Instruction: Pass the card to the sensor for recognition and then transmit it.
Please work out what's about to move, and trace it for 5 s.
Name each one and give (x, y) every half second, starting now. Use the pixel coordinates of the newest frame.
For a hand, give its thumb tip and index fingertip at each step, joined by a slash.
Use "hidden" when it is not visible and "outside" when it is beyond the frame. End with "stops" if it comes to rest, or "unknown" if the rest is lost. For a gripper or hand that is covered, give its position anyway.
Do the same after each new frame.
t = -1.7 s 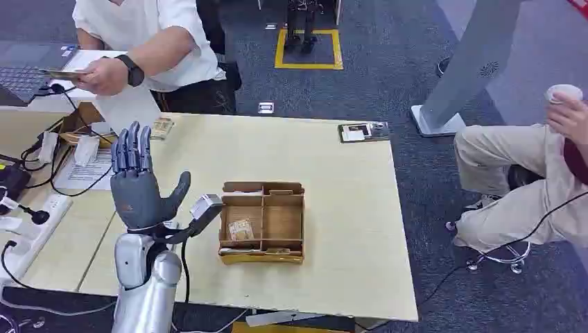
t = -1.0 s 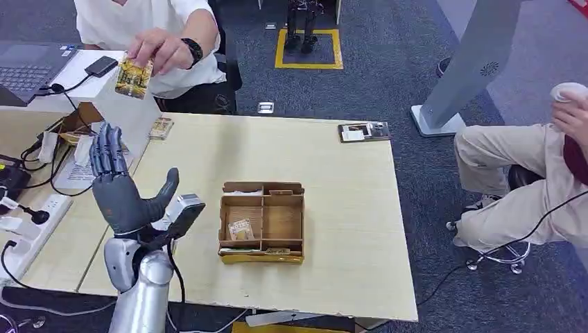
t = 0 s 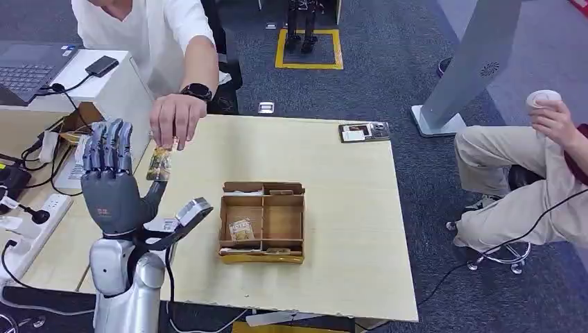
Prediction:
yellow printed card: (161, 161) (152, 162) (143, 162) (132, 163) (107, 171) (92, 184) (109, 189) (140, 204) (160, 210) (166, 218) (173, 227)
gray card reader: (157, 243) (157, 243) (157, 243) (157, 243) (157, 243) (157, 243) (157, 243) (157, 243) (169, 242) (178, 241) (187, 241)
white cup: (544, 106) (548, 115) (552, 124) (557, 135) (559, 147) (548, 153) (535, 160) (528, 168) (527, 170) (522, 173) (517, 177)
robot hand: (162, 179)/(128, 123) (156, 172)/(132, 133) (150, 164)/(137, 143) (139, 160)/(135, 153) (112, 171)/(107, 164) (99, 182)/(94, 175) (114, 191)/(109, 184) (139, 208)/(133, 201) (156, 216)/(152, 209) (163, 224)/(158, 217) (170, 232)/(165, 224)
human hand on the left: (162, 140)/(158, 145) (179, 141)/(176, 148) (197, 142)/(195, 151) (211, 143)/(210, 153) (211, 143)/(210, 153) (211, 143)/(210, 153) (205, 150)/(205, 159) (189, 165)/(194, 175) (147, 204)/(156, 223) (161, 196)/(171, 212) (175, 189)/(186, 202)
human hand on the right: (537, 102)/(530, 112) (541, 112)/(534, 122) (546, 122)/(537, 132) (552, 134)/(542, 143) (555, 147)/(545, 156) (543, 153)/(537, 162) (529, 161)/(526, 169) (524, 167)/(521, 177) (522, 169)/(521, 178) (518, 172)/(516, 181) (514, 174)/(512, 184)

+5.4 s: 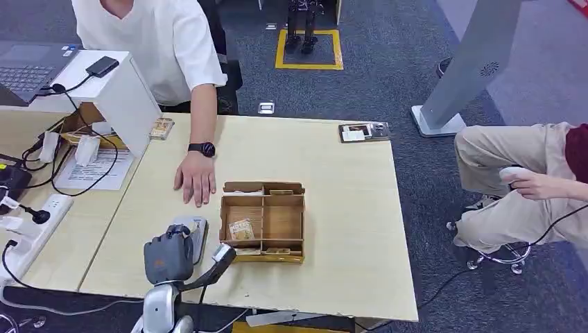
yellow printed card: (189, 232) (194, 231) (193, 227) (178, 210) (168, 200) (167, 185) (170, 166) (175, 151) (181, 137) (185, 129) (185, 129)
white cup: (516, 177) (514, 177) (542, 153) (549, 136) (530, 124) (521, 119) (526, 116) hidden hidden hidden hidden
robot hand: (188, 235)/(185, 229) (195, 235)/(191, 227) (193, 230)/(188, 222) (177, 213)/(172, 206) (167, 203)/(162, 195) (168, 191)/(158, 180) (173, 179)/(157, 160) (181, 182)/(148, 155) (191, 189)/(137, 154) (209, 206)/(149, 160) (240, 239)/(196, 178)
human hand on the left: (175, 189)/(186, 202) (176, 189)/(187, 201) (177, 190)/(187, 201) (174, 175)/(185, 189) (172, 174)/(182, 186) (174, 170)/(179, 180) (178, 153)/(176, 164) (179, 141)/(176, 151) (180, 129)/(178, 139) (181, 123)/(179, 132) (182, 124)/(180, 133)
human hand on the right: (513, 175)/(511, 185) (512, 175)/(510, 184) (535, 154)/(530, 160) (539, 135)/(535, 142) (520, 123)/(517, 132) (512, 117)/(510, 127) (517, 113)/(514, 123) outside outside outside outside

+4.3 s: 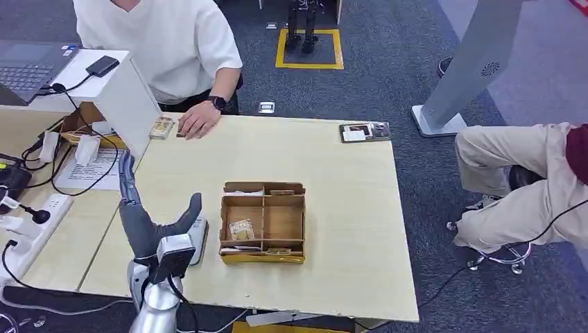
white cup: hidden hidden hidden hidden hidden (584, 110) (581, 114) (577, 116) (572, 121) stops
robot hand: (197, 193)/(130, 154) (228, 226)/(177, 171) (259, 258)/(224, 188) (289, 288)/(274, 209) (285, 283)/(291, 228) (274, 264)/(292, 220) (265, 246)/(286, 205) (261, 238)/(281, 196) (260, 236)/(280, 196) (259, 235)/(279, 195) (256, 235)/(276, 194)
human hand on the right: outside outside outside (582, 119)/(576, 129) (581, 101)/(574, 109) (584, 99)/(579, 106) (579, 101)/(575, 109) (573, 103)/(570, 111) (567, 108)/(567, 117) stops

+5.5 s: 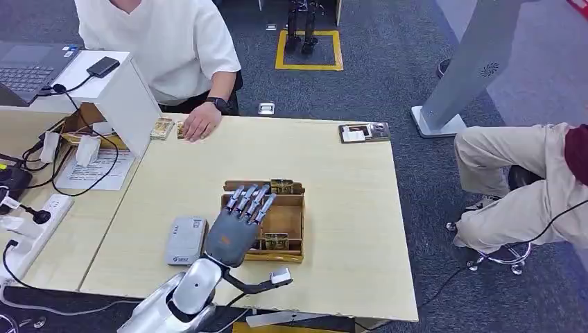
pale printed card: hidden hidden hidden hidden (239, 236) (239, 236) (239, 234) (237, 228) (208, 198) (208, 188) (213, 183)
white cup: hidden hidden (577, 123) (565, 128) (558, 133) (558, 133) (560, 133) (560, 132) (570, 121) stops
robot hand: (255, 235)/(274, 195) (267, 269)/(289, 228) (266, 267)/(288, 226) (253, 255)/(273, 216) (231, 238)/(246, 197) (231, 238)/(243, 203) (231, 236)/(234, 222) (229, 233)/(233, 223) (209, 201)/(212, 192) (205, 192)/(206, 181) (205, 185)/(199, 167)
human hand on the left: (185, 125)/(183, 134) (185, 125)/(183, 134) (193, 132)/(192, 142) (231, 176)/(233, 184) (238, 171)/(238, 178) (238, 171)/(238, 177) (241, 168)/(241, 176) (241, 168)/(241, 176) (240, 170)/(241, 178) (220, 177)/(225, 190) (212, 180)/(219, 195)
human hand on the right: outside outside (571, 113)/(572, 122) (559, 121)/(564, 129) (551, 126)/(557, 134) (551, 126)/(556, 134) (552, 125)/(555, 134) (552, 123)/(555, 132) (564, 112)/(560, 123) stops

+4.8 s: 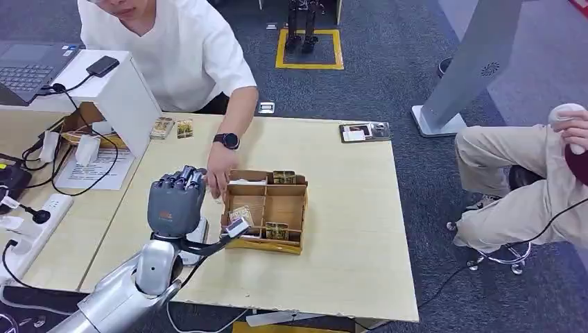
pale printed card: (208, 182) (221, 184) (235, 185) (241, 206) (241, 234) (242, 236) (242, 236) (242, 236) hidden hidden (250, 239)
white cup: (567, 121) (571, 120) (575, 119) (576, 119) (575, 120) (574, 124) (572, 129) (570, 134) (564, 134) (557, 136) (549, 137)
robot hand: (202, 186)/(202, 174) (209, 185)/(193, 156) (216, 184)/(185, 139) (211, 183)/(173, 134) (201, 184)/(163, 137) (205, 191)/(172, 145) (221, 211)/(207, 172) (237, 232)/(243, 200) (250, 246)/(262, 213) (261, 254)/(277, 223) (271, 260)/(291, 231)
human hand on the left: (208, 181)/(215, 197) (218, 179)/(225, 191) (229, 177)/(234, 185) (227, 198)/(233, 206) (213, 209)/(219, 218) (191, 135)/(190, 144) (207, 141)/(212, 148) (222, 146)/(233, 153) (258, 165)/(236, 173) (268, 172)/(240, 180) (270, 175)/(244, 184)
human hand on the right: (560, 114)/(555, 125) (568, 113)/(559, 124) (576, 111)/(563, 124) (579, 111)/(565, 124) (578, 112)/(564, 125) (574, 115)/(562, 128) (570, 118)/(561, 132) (565, 121)/(560, 137) (557, 122)/(553, 135) (550, 125)/(546, 136) (542, 129)/(538, 137)

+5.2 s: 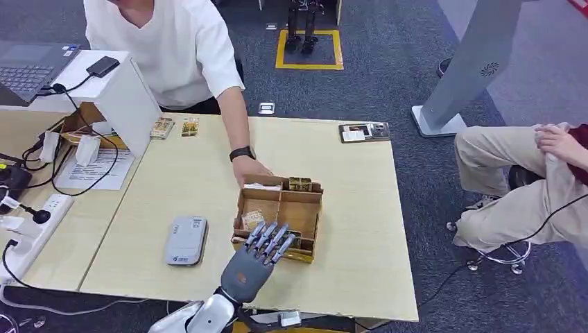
pale printed card: (253, 240) (254, 240) hidden hidden (254, 238) (254, 237) (254, 234) (222, 199) (191, 164) (183, 162) (178, 139)
white cup: (549, 137) (550, 134) (548, 132) (547, 134) (545, 136) (551, 127) (562, 112) (547, 103) (531, 93) (531, 96) (562, 91)
robot hand: (273, 262)/(293, 235) (272, 263)/(292, 238) (259, 252)/(278, 224) (254, 249)/(268, 229) (250, 247)/(258, 233) (247, 244)/(252, 233) (245, 240)/(249, 231) (214, 203)/(215, 195) (183, 166)/(182, 158) (181, 166)/(174, 149) (180, 167)/(141, 137)
human hand on the left: (273, 177)/(246, 187) (273, 176)/(246, 187) (273, 176)/(246, 187) (273, 176)/(246, 187) (273, 176)/(246, 187) (273, 176)/(246, 187) (273, 176)/(246, 187) (238, 163)/(226, 183) (202, 151)/(207, 178) (193, 153)/(192, 167) (180, 127)/(177, 134)
human hand on the right: (541, 129)/(537, 137) (542, 125)/(540, 136) (540, 123)/(539, 134) (539, 127)/(537, 137) (538, 130)/(535, 139) (543, 123)/(539, 132) (553, 109)/(548, 118) (537, 100)/(532, 109) (521, 91)/(517, 100) (522, 91)/(517, 102) (553, 92)/(547, 102)

